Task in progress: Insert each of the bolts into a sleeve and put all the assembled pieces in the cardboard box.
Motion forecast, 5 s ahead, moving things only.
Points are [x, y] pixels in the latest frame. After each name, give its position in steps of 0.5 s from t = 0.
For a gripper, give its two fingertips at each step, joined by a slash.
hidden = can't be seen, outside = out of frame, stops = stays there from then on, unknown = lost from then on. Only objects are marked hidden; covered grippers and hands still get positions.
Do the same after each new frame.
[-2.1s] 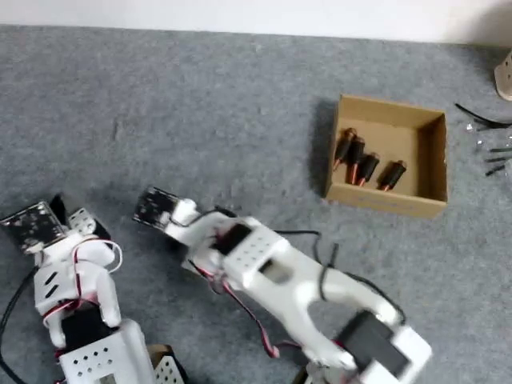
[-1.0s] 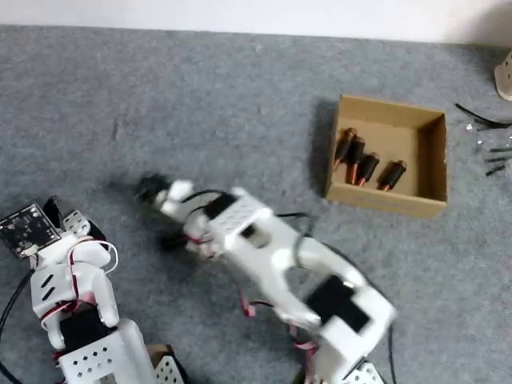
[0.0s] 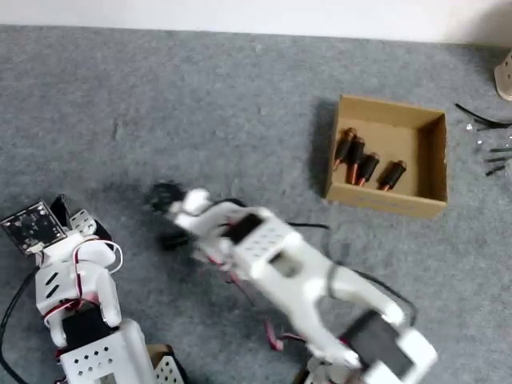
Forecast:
black sleeve: [172, 240] hidden hidden [248, 211] [306, 233] [308, 234] [310, 236] hidden [329, 234] stops
left gripper: [60, 196]/[65, 195] [58, 197]/[63, 196] [57, 198]/[62, 197] [57, 198]/[62, 197] [86, 202]/[91, 202] [159, 213]/[164, 215] [232, 224]/[236, 228] [251, 225]/[244, 242] [252, 226]/[241, 246] [252, 229]/[239, 248] [251, 232]/[239, 249]
right gripper: [199, 244]/[214, 221] [181, 244]/[190, 227] [184, 229]/[193, 215] [243, 219]/[256, 208] [301, 240]/[315, 233] [303, 242]/[317, 234] [305, 243]/[319, 236] [322, 241]/[337, 236] stops

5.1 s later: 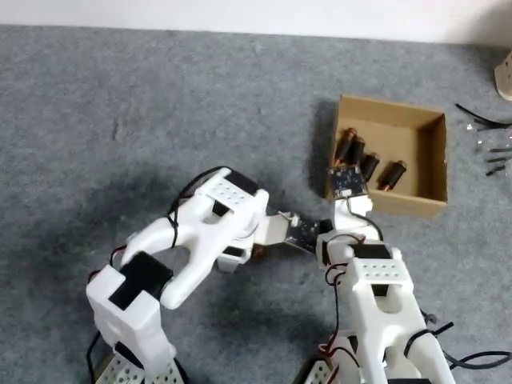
black sleeve: [327, 232] [337, 232] [339, 232] [340, 231] [342, 231] [342, 231] [342, 231] [342, 231] [338, 218] [275, 199] [255, 206]
copper bolt: [246, 239] [246, 239] hidden hidden hidden hidden hidden hidden [202, 203] [170, 168] [184, 166]
left gripper: [251, 233]/[238, 250] [252, 235]/[244, 246] [252, 234]/[245, 245] [253, 233]/[246, 244] [253, 232]/[247, 241] [252, 225]/[248, 235] [251, 219]/[250, 230] [219, 206]/[226, 215] [196, 193]/[212, 199] [162, 164]/[179, 164] [169, 161]/[186, 154]
right gripper: [321, 238]/[336, 234] [330, 238]/[346, 234] [331, 237]/[347, 234] [333, 236]/[349, 234] [334, 236]/[350, 234] [334, 236]/[350, 234] [334, 236]/[350, 234] [334, 236]/[350, 234] [330, 223]/[347, 220] [268, 206]/[284, 198] [249, 213]/[265, 202]

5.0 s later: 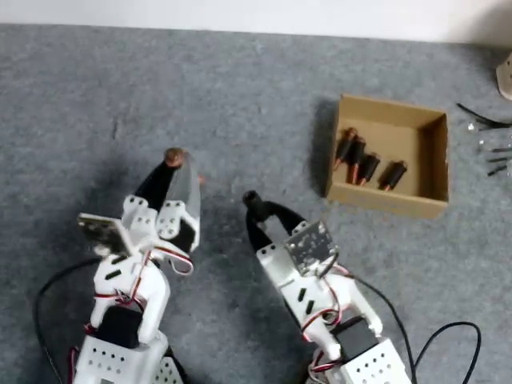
black sleeve: [255, 206] [254, 205] [251, 208] [252, 208] [257, 207] [256, 207] [254, 209] [253, 210] [253, 211] [259, 210] [279, 198]
copper bolt: [184, 166] [193, 163] [220, 174] [220, 177] [228, 185] [228, 187] [235, 194] [242, 201] [253, 210] [260, 211] [280, 199]
left gripper: [169, 161]/[186, 154] [174, 161]/[190, 154] [202, 167]/[218, 161] [203, 171]/[218, 164] [208, 179]/[224, 172] [209, 181]/[225, 174] [219, 187]/[234, 181] [228, 194]/[243, 188] [242, 204]/[289, 206] [201, 185]/[252, 179] [188, 179]/[216, 174]
right gripper: [249, 213]/[265, 202] [248, 212]/[264, 202] [244, 214]/[260, 204] [245, 215]/[261, 204] [250, 214]/[266, 203] [248, 215]/[265, 203] [247, 216]/[263, 205] [245, 216]/[261, 206] [244, 217]/[261, 206] [250, 214]/[267, 203] [270, 201]/[289, 192]

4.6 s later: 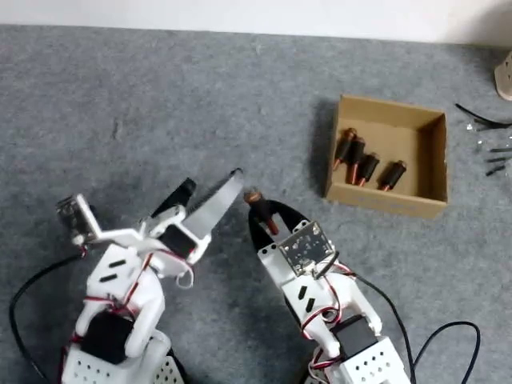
black sleeve: [261, 210] [284, 195] [323, 185] [346, 180] [362, 128] [397, 136] hidden [397, 150] stops
copper bolt: [262, 210] [285, 196] [324, 186] [346, 181] [362, 129] [396, 141] [393, 157] stops
left gripper: [190, 180]/[239, 170] [188, 179]/[210, 174] [150, 169]/[156, 169] stops
right gripper: [251, 213]/[269, 202] [274, 198]/[294, 190] [313, 186]/[333, 181] [335, 184]/[355, 181] [353, 136]/[372, 135] [387, 142]/[406, 146] [373, 145]/[404, 150] [339, 155]/[385, 154] [334, 188]/[382, 187] stops

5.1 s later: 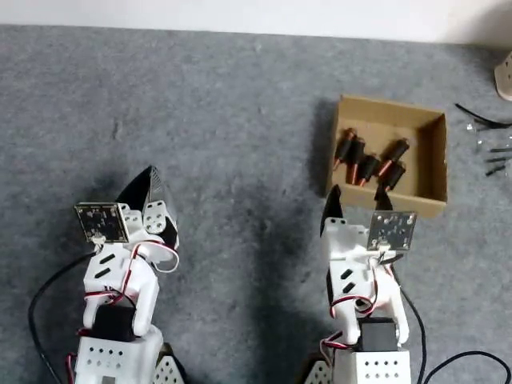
left gripper: [150, 166]/[155, 167] [151, 173]/[157, 174] [153, 193]/[158, 194] [154, 233]/[160, 234] [155, 254]/[161, 255] stops
right gripper: [337, 186]/[381, 187] [333, 202]/[376, 203] [330, 220]/[372, 220] [328, 242]/[369, 242] [326, 264]/[363, 262] [326, 270]/[362, 268] stops

